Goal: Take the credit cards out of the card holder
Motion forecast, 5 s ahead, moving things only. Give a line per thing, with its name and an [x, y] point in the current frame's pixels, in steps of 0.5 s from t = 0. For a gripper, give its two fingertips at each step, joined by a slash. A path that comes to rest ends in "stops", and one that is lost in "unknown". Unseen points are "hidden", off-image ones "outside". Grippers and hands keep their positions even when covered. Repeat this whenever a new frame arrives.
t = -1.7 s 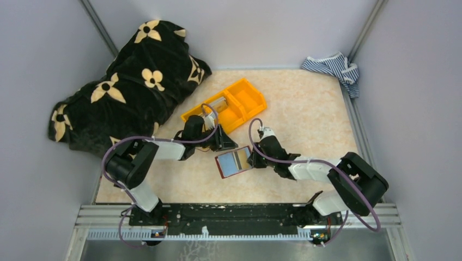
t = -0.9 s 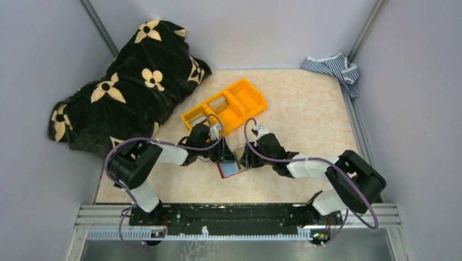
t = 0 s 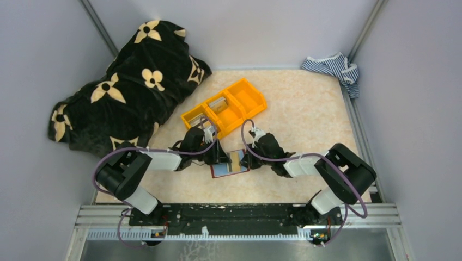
red card holder: [230, 164] [228, 164] [231, 162] [235, 161] [238, 162] [240, 163] [240, 163] [240, 163] [238, 163] stops
gold credit card with black stripe: [234, 162] [232, 163] [233, 164] [237, 163] [241, 162] [244, 161] [243, 161] [243, 162] [241, 162] stops
robot's right gripper: [240, 164]/[240, 164] [238, 164]/[238, 164] [236, 169]/[236, 169] [241, 170]/[241, 170] [247, 163]/[247, 163] [250, 162]/[252, 162] [255, 163]/[255, 163] [252, 163]/[252, 163] [249, 164]/[249, 164] [247, 166]/[247, 166] [245, 165]/[245, 165]

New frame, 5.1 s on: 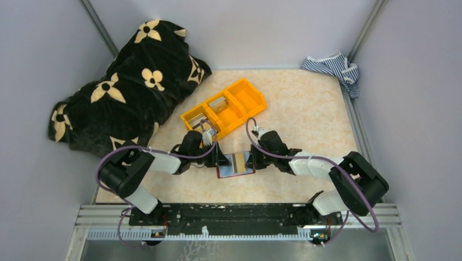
red card holder: [235, 164] [235, 164] [235, 165] [235, 165] [235, 165] [234, 166] [232, 166] [230, 167] [229, 167] [227, 167] [224, 168]
gold credit card with black stripe: [239, 163] [235, 162] [231, 163] [228, 165] [225, 165] [224, 166] [223, 167] [221, 168] [219, 168] [218, 169] [215, 171]
robot's left gripper: [229, 164]/[231, 164] [229, 164]/[232, 164] [223, 164]/[225, 163] [218, 165]/[221, 165] [214, 156]/[215, 156] [216, 163]/[217, 162] [205, 154]/[206, 154] stops
robot's right gripper: [245, 166]/[245, 166] [236, 162]/[236, 162] [228, 164]/[228, 164] [227, 165]/[227, 165] [227, 162]/[231, 161] [226, 164]/[234, 161] [222, 167]/[232, 160] [224, 164]/[227, 162] [220, 166]/[229, 161] [213, 169]/[226, 161] [218, 165]/[218, 165]

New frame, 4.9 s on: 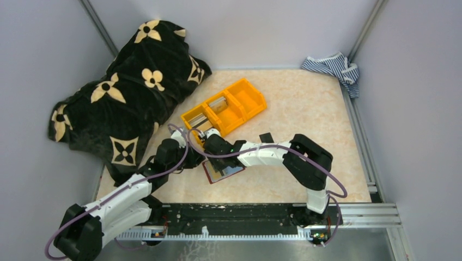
robot's left gripper: [204, 157]/[204, 157] [204, 157]/[204, 157] [204, 157]/[204, 157] [203, 158]/[204, 158] [203, 158]/[204, 158] [203, 158]/[204, 158] [204, 157]/[205, 157] [220, 164]/[221, 164] [220, 172]/[220, 172] [221, 188]/[221, 188] [216, 183]/[217, 183]
robot's right gripper: [215, 167]/[221, 163] [216, 165]/[220, 163] [212, 171]/[225, 163] [212, 170]/[224, 162] [213, 170]/[223, 163] [214, 168]/[219, 164] [216, 168]/[220, 166] [226, 158]/[226, 158] [232, 163]/[232, 163] stops

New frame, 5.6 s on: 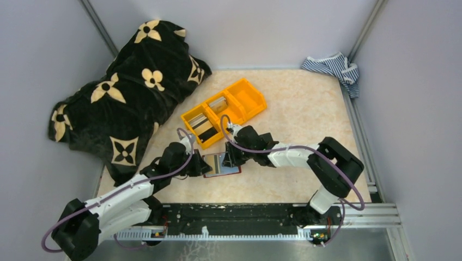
gold credit card with black stripe: [212, 165] [212, 165] [212, 164] [212, 164] [213, 163] [213, 162] [211, 160] [212, 160] [216, 161] [220, 161] [222, 160]
robot's right gripper: [222, 164]/[225, 163] [217, 168]/[221, 167] [217, 168]/[220, 166] [216, 167]/[219, 166] [216, 166]/[219, 165] [215, 166]/[218, 165] [211, 161]/[213, 161] [213, 164]/[214, 164] [216, 166]/[217, 166] [220, 166]/[221, 166] [223, 165]/[225, 164]

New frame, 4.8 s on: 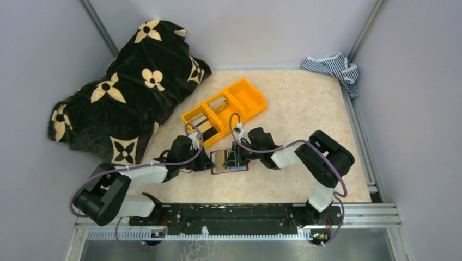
gold credit card with black stripe: [222, 160] [224, 160] [228, 159] [240, 152] [237, 148] [229, 139] [228, 139] [229, 138] [230, 137] [230, 134] [230, 120]
robot's left gripper: [214, 166]/[215, 165] [214, 166]/[215, 165] [214, 166]/[214, 166] [212, 166]/[213, 166] [209, 156]/[216, 157] [218, 150]/[221, 151] [225, 143]/[227, 145] [227, 140]/[229, 142] [229, 139]/[229, 139] [228, 136]/[228, 136] [229, 133]/[229, 133]
robot's right gripper: [223, 165]/[224, 164] [227, 164]/[228, 164] [231, 162]/[231, 162] [243, 155]/[243, 155] [240, 151]/[240, 151] [231, 143]/[231, 143] [231, 143]/[231, 143] [231, 143]/[231, 142] [232, 142]/[232, 142] [230, 140]/[230, 140] [231, 138]/[231, 138]

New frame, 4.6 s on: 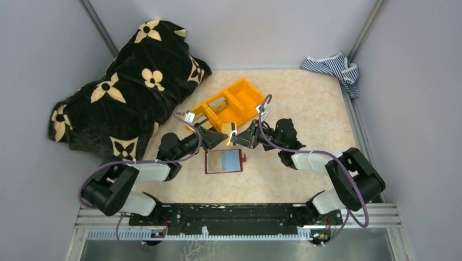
gold credit card with black stripe: [230, 133] [230, 115] [231, 98] [226, 100] [221, 103] stops
robot's left gripper: [228, 135]/[228, 135] [231, 126]/[231, 126] [229, 95]/[229, 95] [218, 95]/[218, 95] [218, 100]/[218, 100] [219, 98]/[219, 98] [222, 103]/[222, 103] stops
robot's right gripper: [230, 139]/[230, 139] [230, 135]/[231, 135] [236, 138]/[240, 137] [249, 135]/[253, 133] [250, 136]/[255, 135] [250, 137]/[255, 136] stops

